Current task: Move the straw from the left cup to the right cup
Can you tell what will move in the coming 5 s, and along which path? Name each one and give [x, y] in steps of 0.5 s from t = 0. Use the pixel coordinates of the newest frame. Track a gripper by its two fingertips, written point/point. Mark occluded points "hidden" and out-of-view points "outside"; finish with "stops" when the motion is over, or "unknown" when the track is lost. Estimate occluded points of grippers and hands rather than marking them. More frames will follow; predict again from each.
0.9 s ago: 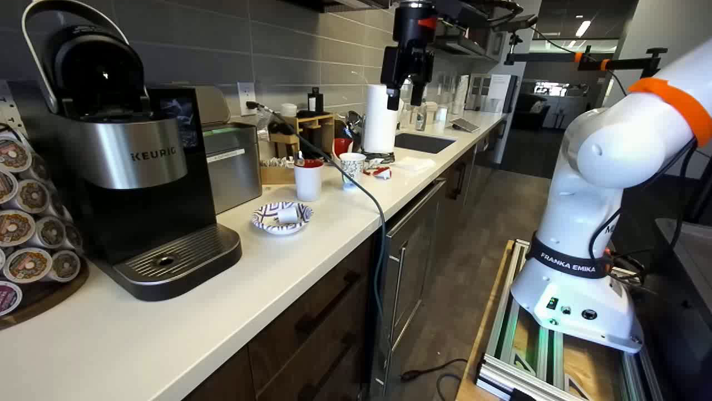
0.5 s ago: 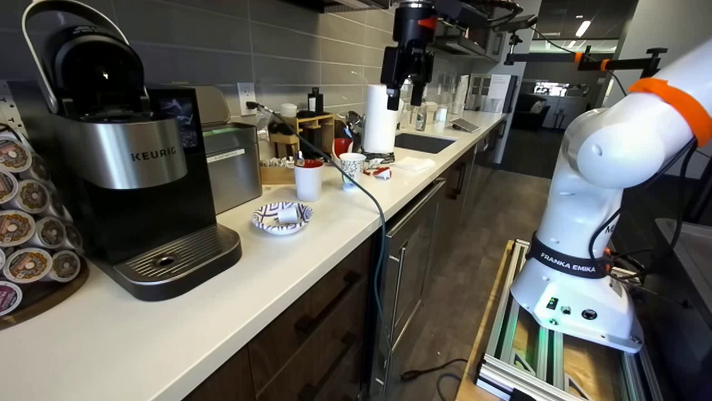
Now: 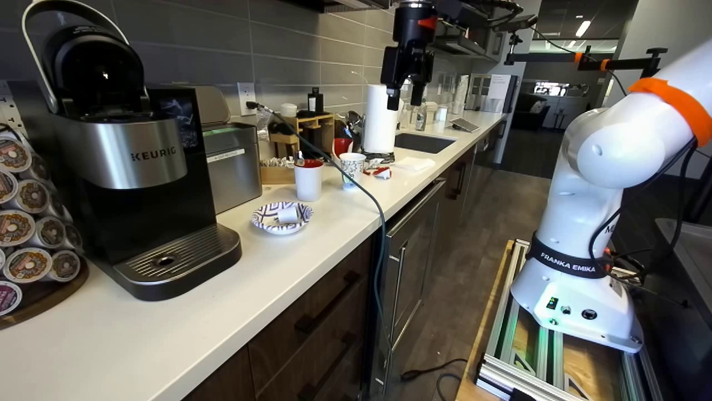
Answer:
gripper: [414, 106]/[393, 110] [414, 106]/[393, 110] [414, 106]/[393, 110] [408, 95]/[390, 104] [377, 90]/[363, 96] [374, 89]/[360, 95] [370, 99]/[356, 104] [340, 127]/[324, 133] [326, 142]/[309, 149] [312, 139]/[296, 145] [304, 145]/[293, 147]

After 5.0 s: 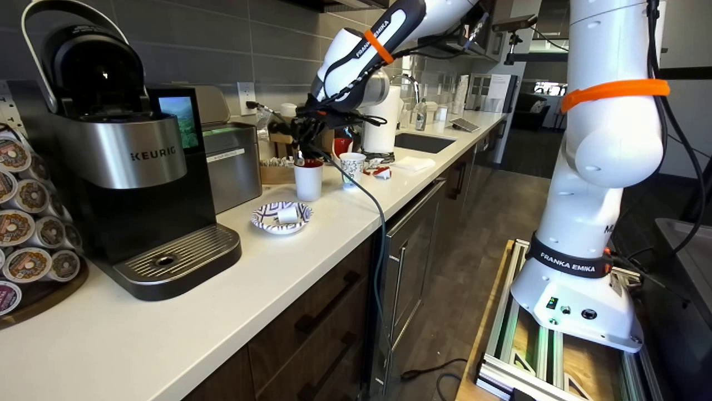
thin tan straw: [306, 173] [306, 172] [306, 164] [307, 144] [327, 111] [355, 102] [363, 124] [361, 133] [359, 138] [356, 140] [353, 142]
gripper: [304, 145]/[293, 147] [297, 152]/[289, 154] [293, 153]/[292, 153] [295, 129]/[294, 129] [323, 88]/[322, 88] [355, 77]/[354, 77] [361, 104]/[361, 104] [357, 114]/[356, 114] [353, 116]/[352, 116] [345, 111]/[345, 111] [351, 115]/[350, 116]

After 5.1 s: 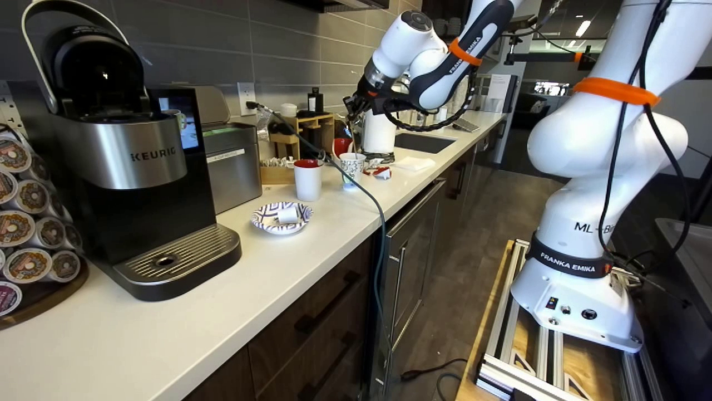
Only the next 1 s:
thin tan straw: [353, 143] [348, 154] [344, 164]
gripper: [350, 119]/[349, 119] [352, 120]/[340, 122] [350, 123]/[329, 127]

